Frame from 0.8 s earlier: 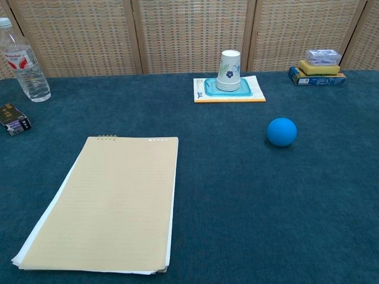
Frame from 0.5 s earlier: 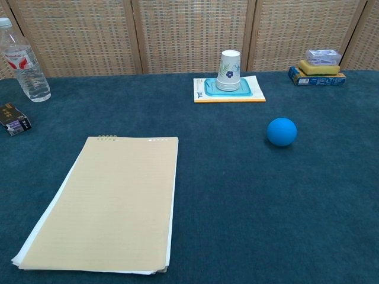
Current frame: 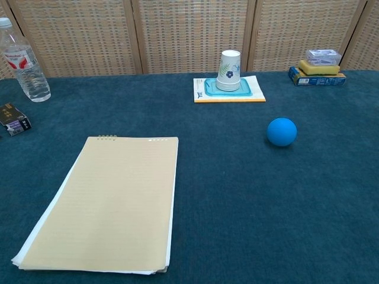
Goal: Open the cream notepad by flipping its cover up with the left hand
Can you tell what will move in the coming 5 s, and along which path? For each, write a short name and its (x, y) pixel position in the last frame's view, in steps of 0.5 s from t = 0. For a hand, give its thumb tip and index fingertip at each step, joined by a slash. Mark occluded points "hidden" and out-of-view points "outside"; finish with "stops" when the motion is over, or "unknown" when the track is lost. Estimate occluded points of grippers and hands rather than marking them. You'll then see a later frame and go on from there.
cream notepad: (110, 206) (110, 206) (110, 206) (111, 204) (114, 200) (120, 192) (120, 192) (123, 188) (123, 188) (109, 206) (94, 220)
left robot hand: outside (27, 274)/(85, 194) (46, 276)/(100, 202) (51, 266)/(100, 195) (54, 256)/(100, 189) (65, 230)/(106, 176) (63, 233)/(109, 173) (74, 216)/(112, 172) (78, 205)/(98, 183) (38, 221)/(50, 212) (7, 236)/(12, 225)

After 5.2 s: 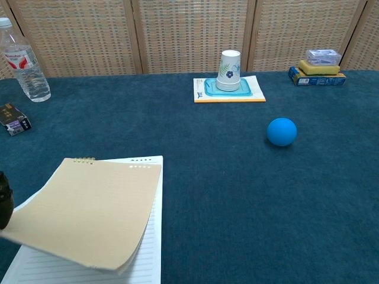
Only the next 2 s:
cream notepad: (90, 224) (88, 182) (96, 163) (100, 170) (101, 193)
left robot hand: (0, 240)/(2, 228) (39, 110)/(43, 79) (74, 57)/(73, 29) (82, 58)/(80, 26) (79, 49)/(62, 1)

